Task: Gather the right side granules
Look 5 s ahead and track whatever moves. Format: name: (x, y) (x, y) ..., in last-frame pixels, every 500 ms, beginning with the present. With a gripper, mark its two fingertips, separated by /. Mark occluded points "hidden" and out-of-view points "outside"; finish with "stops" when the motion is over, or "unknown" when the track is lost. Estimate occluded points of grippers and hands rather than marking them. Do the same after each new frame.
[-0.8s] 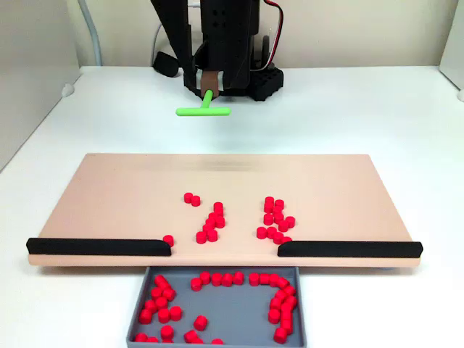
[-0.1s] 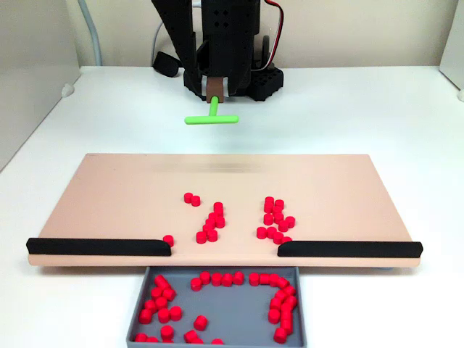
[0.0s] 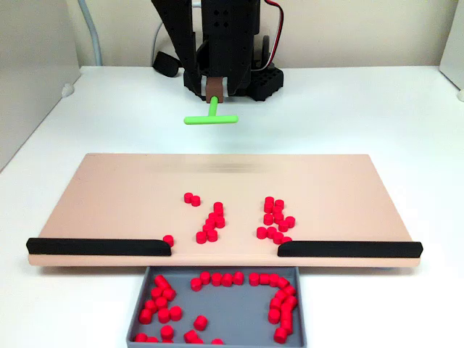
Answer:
green T-shaped scraper with brown handle: (213, 102) (212, 103) (212, 103) (211, 108) (204, 111) (172, 108) (155, 109) (147, 143) (144, 164) (141, 172) (142, 178)
gripper: (208, 89)/(217, 89) (208, 90)/(217, 90) (208, 90)/(217, 90) (207, 95)/(217, 95) (200, 97)/(210, 97) (155, 95)/(164, 94) (130, 100)/(138, 97) (107, 144)/(113, 140) (115, 164)/(120, 160) (110, 173)/(115, 168) (113, 182)/(119, 177)

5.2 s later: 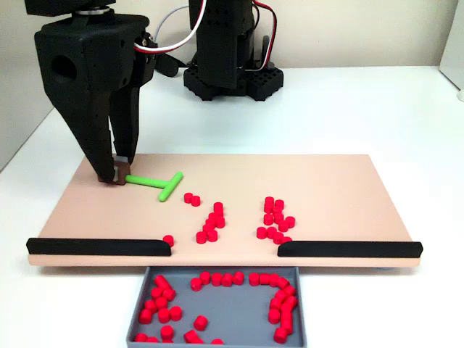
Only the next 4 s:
green T-shaped scraper with brown handle: (144, 181) (154, 184) (165, 187) (177, 187) (189, 182) (202, 177) (212, 155) (221, 129) (226, 113)
red cylindrical granule: (188, 198) (188, 198) (199, 199) (210, 200) (222, 202) (235, 204) stops
red cylindrical granule: (196, 201) (196, 201) (203, 203) (212, 205) (222, 207) (231, 209) stops
red cylindrical granule: (218, 207) (218, 207) (218, 207) (222, 208) (231, 210) (240, 211) stops
red cylindrical granule: (219, 213) (219, 213) (219, 213) (221, 213) (225, 214) (229, 215) stops
red cylindrical granule: (213, 217) (213, 217) (213, 217) (215, 218) (220, 219) (225, 219) stops
red cylindrical granule: (220, 222) (220, 222) (220, 222) (221, 223) (224, 224) (228, 226) stops
gripper: (119, 187)/(125, 181) (132, 193)/(137, 188) (141, 198)/(146, 193) (160, 202)/(166, 196) (175, 207)/(180, 201) (173, 190)/(179, 183) (167, 131)/(176, 129) (216, 102)/(226, 102) (223, 102)/(233, 103)

